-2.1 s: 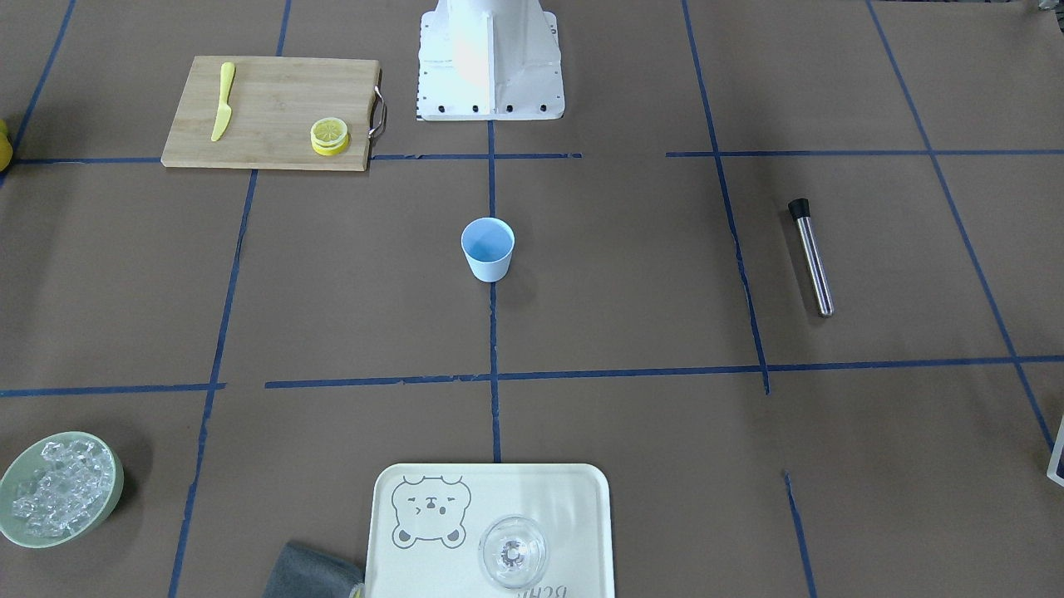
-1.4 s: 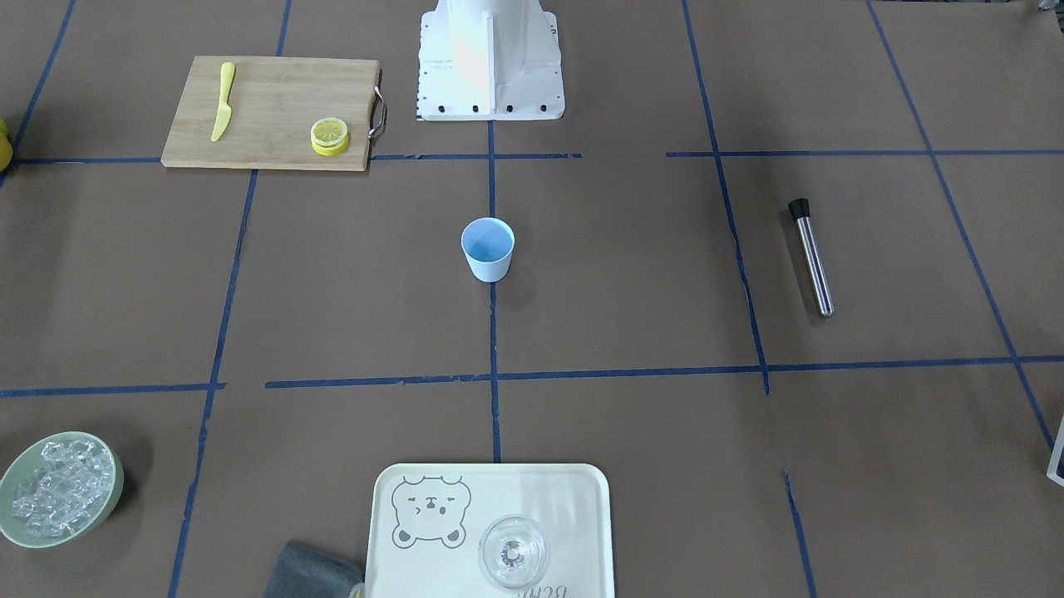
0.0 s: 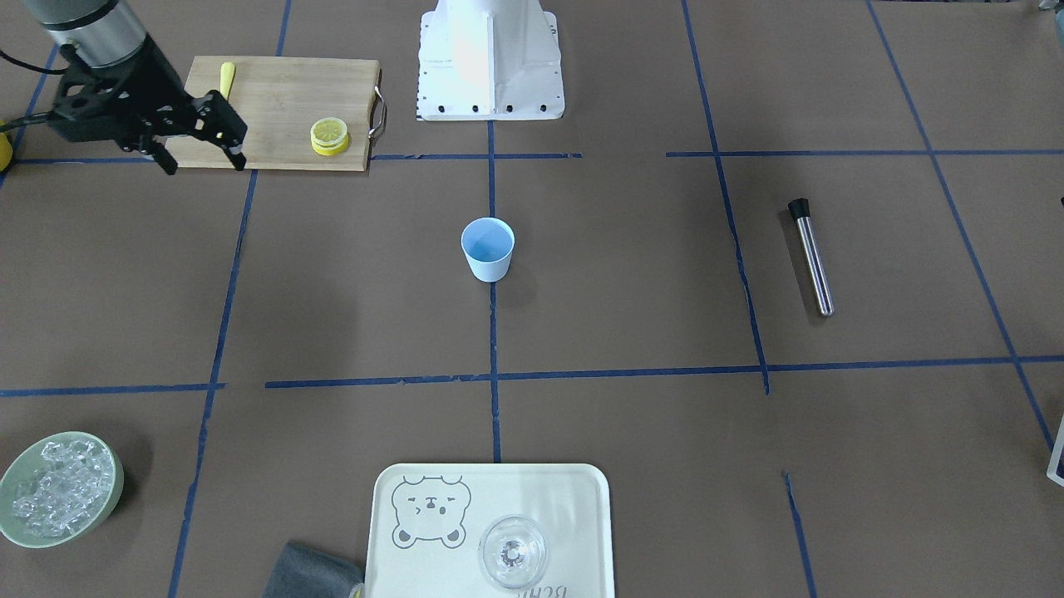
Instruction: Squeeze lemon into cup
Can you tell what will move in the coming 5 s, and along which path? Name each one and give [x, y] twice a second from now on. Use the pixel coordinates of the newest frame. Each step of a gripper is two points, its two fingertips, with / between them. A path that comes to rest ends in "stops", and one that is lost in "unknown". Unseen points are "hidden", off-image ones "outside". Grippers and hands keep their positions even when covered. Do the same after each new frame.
stack of lemon slices: [329, 133] [329, 133] [329, 133] [329, 133] [329, 133] [329, 134] [327, 134] [326, 133] [317, 130] [312, 129] [368, 146]
robot's left gripper: outside outside/[1052, 212] stops
robot's right gripper: [243, 167]/[179, 171] [334, 131]/[277, 132] [351, 124]/[298, 126] [353, 140]/[301, 142] [353, 142]/[302, 144] [353, 141]/[304, 143] [347, 144]/[312, 145] [346, 142]/[312, 144] [338, 134]/[310, 135] [330, 144]/[304, 144] [381, 149]/[354, 148]

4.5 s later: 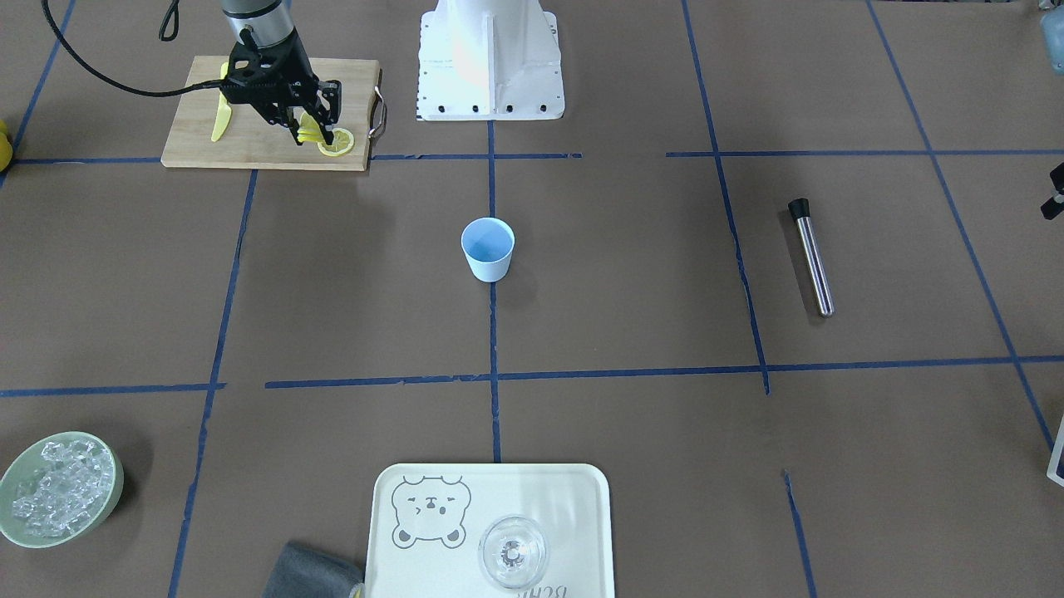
stack of lemon slices: [309, 128] [365, 145] [421, 162] [458, 182] [474, 205] [484, 226] [487, 244] stops
robot's left gripper: outside/[1047, 215] outside/[1047, 216] outside/[1047, 216] outside/[1047, 216] outside/[1047, 216] outside/[1047, 217] outside/[1047, 218] outside/[1042, 221] [1042, 245]/[978, 234] [949, 250]/[890, 243] [870, 255]/[816, 251]
robot's right gripper: [329, 143]/[304, 143] [378, 149]/[351, 148] [446, 172]/[418, 170] [488, 212]/[460, 210] [499, 231]/[471, 230] [499, 234]/[470, 233] [510, 231]/[460, 229] [510, 229]/[450, 225] [463, 225]/[399, 223] [380, 228]/[311, 229] [291, 250]/[214, 254]

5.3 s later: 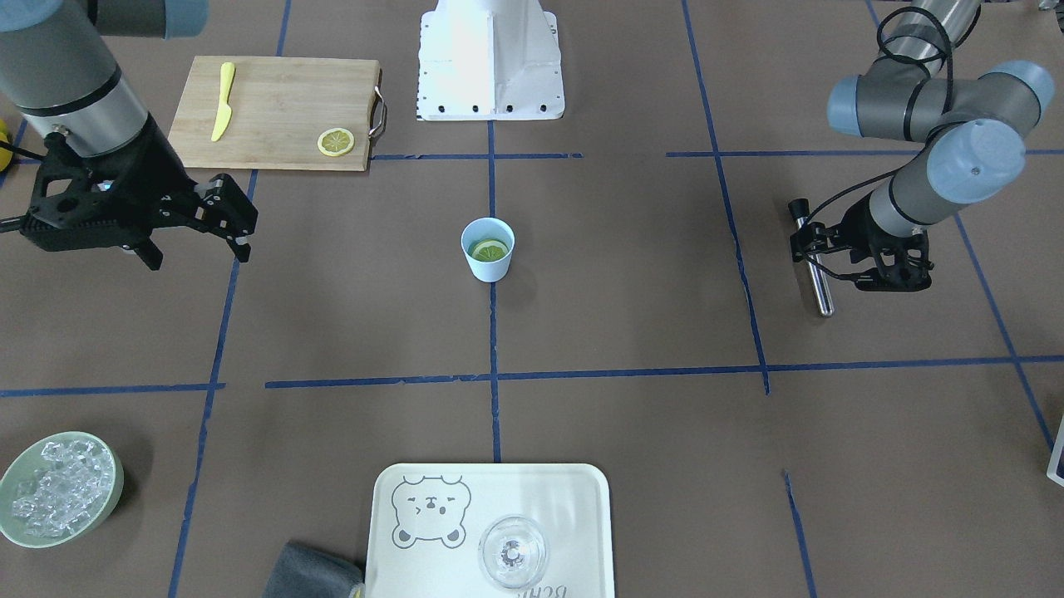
steel muddler with black tip: [811, 257] [811, 257] [813, 257] [818, 257] [824, 257] [831, 264] [843, 289] [856, 315] [828, 313] [750, 276] [673, 239]
robot's left gripper: [848, 259]/[795, 257] [842, 272]/[789, 271] [843, 277]/[792, 277] [834, 278]/[798, 278] [823, 278]/[807, 277] [853, 282]/[835, 281] [942, 315]/[918, 313] [938, 339]/[909, 337] [848, 339]/[817, 332] [786, 287]/[756, 275] [693, 256]/[665, 242]
robot's right gripper: [245, 257]/[164, 265] [166, 261]/[81, 273] [152, 259]/[67, 272] [153, 258]/[67, 271] [149, 257]/[63, 271] [110, 258]/[23, 270] [8, 249]/outside outside outside outside outside

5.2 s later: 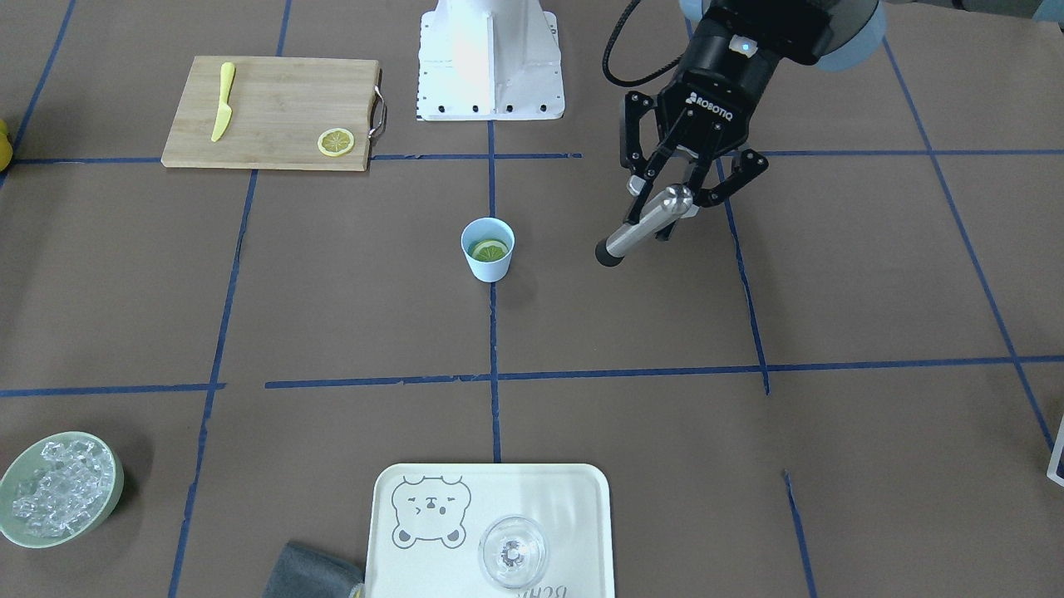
steel muddler with black tip: [645, 226] [580, 188] [544, 172] [528, 171] [513, 170] [509, 181] [500, 187] [491, 193] [485, 199] [485, 205] [485, 211]
robot's left gripper: [665, 239]/[637, 226] [592, 190]/[567, 177] [547, 171]/[522, 161] [534, 162]/[510, 154] [528, 168]/[504, 160] [521, 178]/[498, 171] [505, 189]/[483, 183] [495, 191]/[474, 185] [491, 196]/[470, 190] [491, 207]/[471, 202] [492, 213]/[472, 208]

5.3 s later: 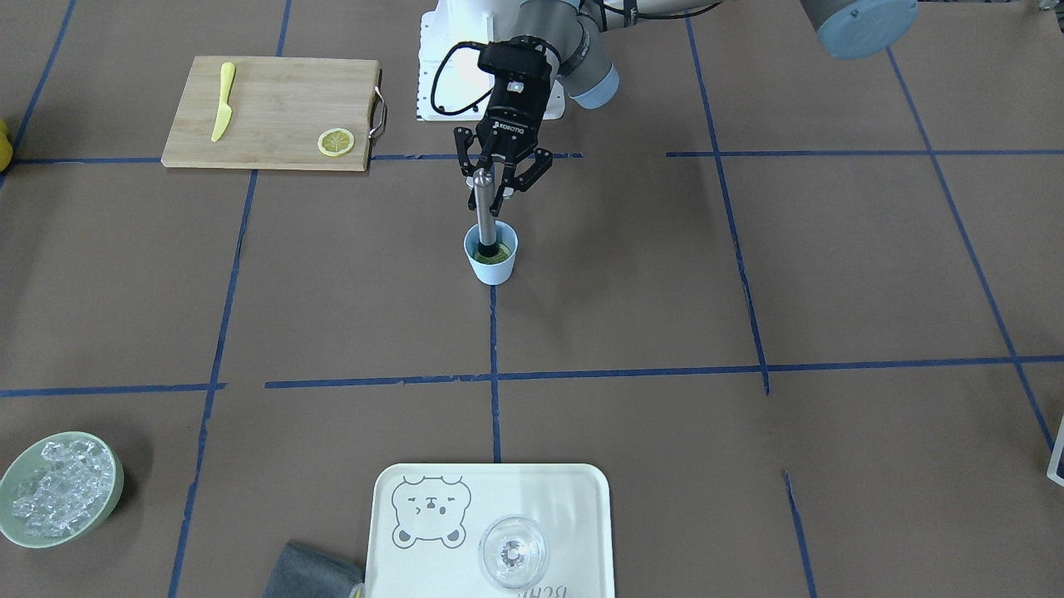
steel muddler with black tip: [485, 214] [480, 190] [475, 165] [503, 159] [541, 159] [621, 172] [740, 196] [782, 199] [810, 199] [829, 204] [829, 218]
robot's left gripper: [490, 213]/[471, 208] [481, 200]/[461, 194] [480, 166]/[459, 158] [479, 116]/[456, 106] [530, 144]/[508, 133] [609, 173]/[590, 161] [740, 206]/[720, 192] [836, 218]/[815, 207] [845, 218]/[825, 207] [838, 216]/[819, 207] [845, 233]/[826, 228]

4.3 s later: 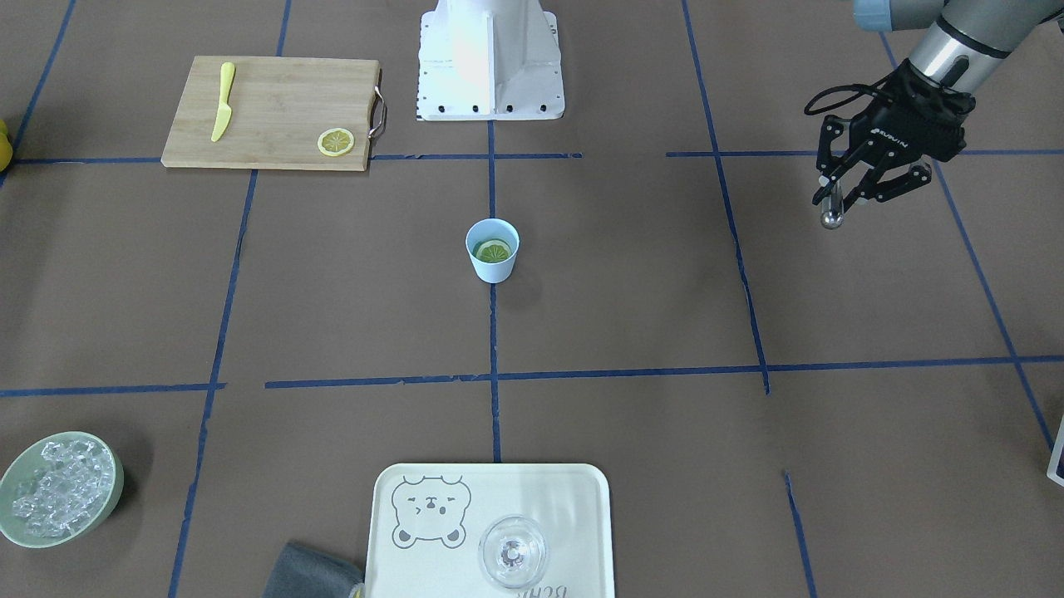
steel muddler with black tip: [830, 199] [829, 214] [828, 228] [823, 241] [797, 249] [785, 254] stops
robot's left gripper: [835, 214]/[816, 204] [845, 226]/[826, 220] [843, 245]/[826, 243] [835, 267]/[818, 268] [800, 273]/[783, 273] [795, 277]/[778, 277] [799, 280]/[782, 280] [818, 276]/[768, 276] [841, 276]/[784, 274] [943, 292]/[878, 284] outside

